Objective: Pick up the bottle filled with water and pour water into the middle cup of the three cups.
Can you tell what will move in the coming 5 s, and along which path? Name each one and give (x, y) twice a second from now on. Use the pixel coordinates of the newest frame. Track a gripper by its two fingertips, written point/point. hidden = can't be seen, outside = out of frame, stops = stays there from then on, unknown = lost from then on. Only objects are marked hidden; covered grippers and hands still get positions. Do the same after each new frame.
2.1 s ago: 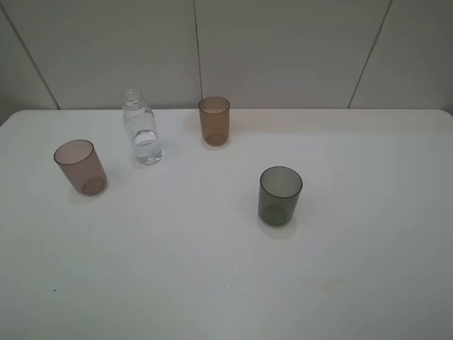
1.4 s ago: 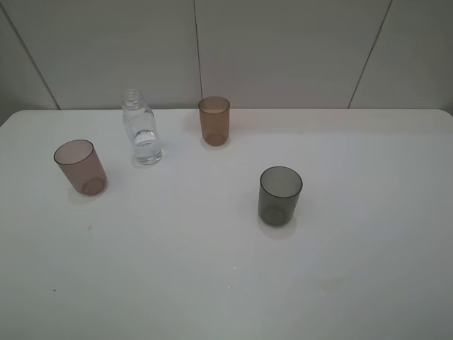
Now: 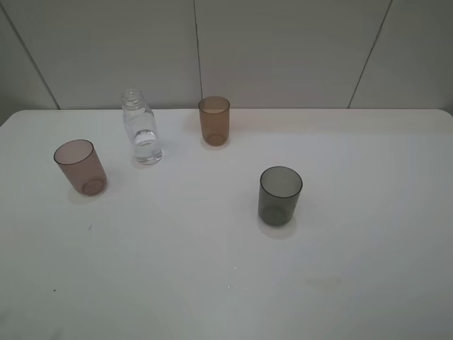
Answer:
black robot gripper: outside (41, 95)/(11, 94) (147, 106)/(103, 101) (167, 118)/(122, 113) (162, 118)/(116, 115) (155, 127)/(102, 127) (157, 124)/(105, 127) (161, 127)/(110, 132) (160, 129)/(111, 134) (162, 124)/(114, 128) (167, 122)/(119, 125)

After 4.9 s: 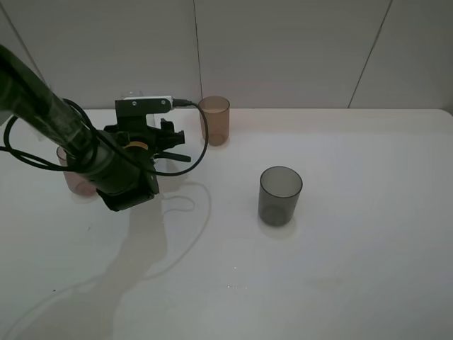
clear plastic bottle: (142, 127) (142, 127) (142, 127) (142, 127) (141, 127) (140, 127) (144, 110) (152, 102) (160, 93) (157, 85) (145, 87)
pink translucent cup: (79, 169) (69, 174) stops
black robot gripper: (167, 123)/(119, 125) (166, 121)/(118, 124) (165, 114)/(119, 118) (163, 118)/(121, 120) (160, 121)/(123, 122) (155, 120)/(126, 122) (159, 104)/(132, 102) (167, 98)/(141, 91) (174, 92)/(150, 81) (170, 89)/(151, 73) (156, 95)/(143, 76)

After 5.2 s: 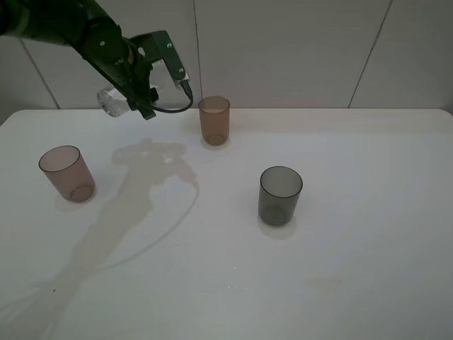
clear plastic bottle: (142, 88) (150, 95) (161, 96) (164, 92) (167, 90) (171, 89) (173, 89) (173, 86) (170, 81) (169, 78) (169, 77)
black robot gripper: (151, 97)/(141, 76) (157, 106)/(152, 84) (166, 107)/(163, 84) (167, 104)/(167, 81) (169, 102)/(171, 79) (171, 101)/(175, 79) (173, 101)/(177, 79) (171, 98)/(178, 76) (169, 93)/(177, 72) (166, 90)/(177, 70) (166, 88)/(178, 70)

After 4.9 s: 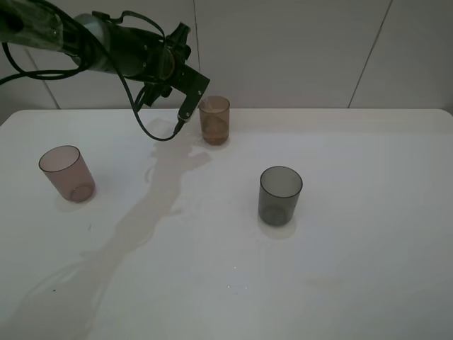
clear plastic bottle: (168, 76) (173, 78) (174, 78) (177, 79) (178, 76) (173, 75) (158, 103) (158, 122) (149, 131) (147, 133) (145, 134)
black robot gripper: (165, 88)/(177, 69) (169, 89)/(183, 71) (170, 89)/(183, 71) (174, 90)/(184, 70) (183, 85)/(179, 66) (188, 80)/(164, 67) (173, 106)/(146, 98) (173, 125)/(144, 118) (181, 130)/(136, 117) (180, 109)/(135, 96) (142, 59)/(98, 55)

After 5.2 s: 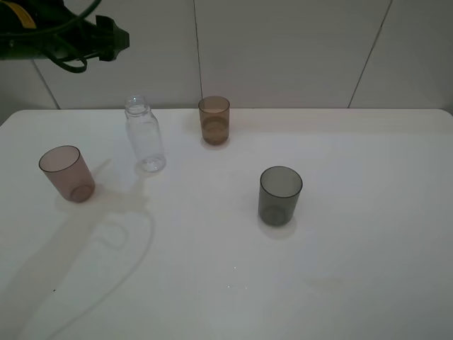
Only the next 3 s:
black robot gripper: (129, 42)/(86, 41) (25, 62)/(0, 62) outside outside outside outside outside

